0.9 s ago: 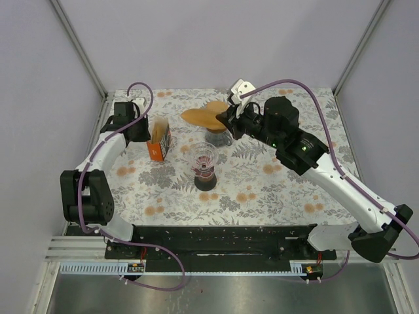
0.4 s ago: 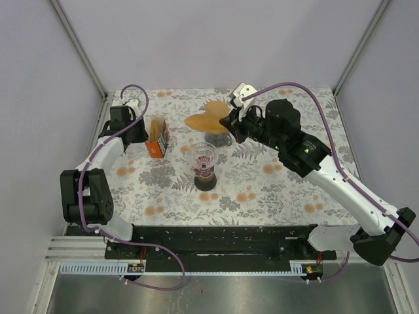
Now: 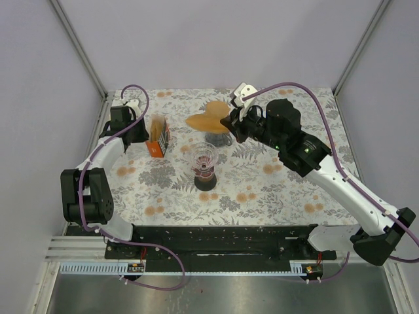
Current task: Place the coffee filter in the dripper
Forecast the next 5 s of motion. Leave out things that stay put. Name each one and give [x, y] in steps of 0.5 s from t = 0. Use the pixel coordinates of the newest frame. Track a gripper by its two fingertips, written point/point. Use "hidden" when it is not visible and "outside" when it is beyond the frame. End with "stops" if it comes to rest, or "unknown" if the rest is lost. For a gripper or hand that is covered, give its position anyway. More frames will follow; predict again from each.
brown paper coffee filter: [207, 124] [207, 124] [204, 133] [198, 142] [198, 143] [197, 141] [197, 142] [198, 145] [198, 147] stops
robot's left gripper: [148, 136]/[148, 136] [145, 137]/[152, 136] [135, 122]/[152, 122] [161, 104]/[177, 119] [189, 126]/[196, 136] [194, 139]/[194, 139] [194, 140]/[194, 140] [194, 145]/[194, 145] [194, 144]/[194, 144] [190, 141]/[197, 147] [174, 128]/[189, 137]
robot's right gripper: [221, 120]/[221, 120] [222, 121]/[222, 121] [216, 131]/[216, 131] [209, 138]/[209, 138] [205, 143]/[205, 143] [206, 140]/[210, 134] [210, 126]/[213, 121] [203, 135]/[203, 135] [204, 148]/[204, 148] [205, 151]/[205, 151] [203, 153]/[203, 153]

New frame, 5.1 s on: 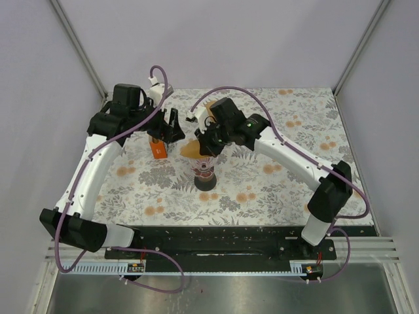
brown paper coffee filter: [196, 150] [199, 151] [202, 153] [203, 155] [204, 155] [204, 155] stops
robot's left gripper: [170, 128]/[185, 136] [174, 142]/[186, 146] [177, 146]/[186, 148] [179, 149]/[187, 151] [182, 152]/[189, 153] [184, 151]/[189, 152] [184, 151]/[189, 151] [184, 150]/[188, 151] [183, 151]/[189, 152] [178, 142]/[191, 146] [127, 130]/[145, 129]
robot's right gripper: [201, 153]/[201, 153] [200, 159]/[200, 159] [202, 162]/[202, 162] [203, 164]/[203, 164] [202, 164]/[202, 164] [202, 164]/[202, 164] [203, 159]/[203, 159] [205, 154]/[205, 154] [210, 139]/[210, 139] [241, 123]/[241, 123] [276, 130]/[291, 131]

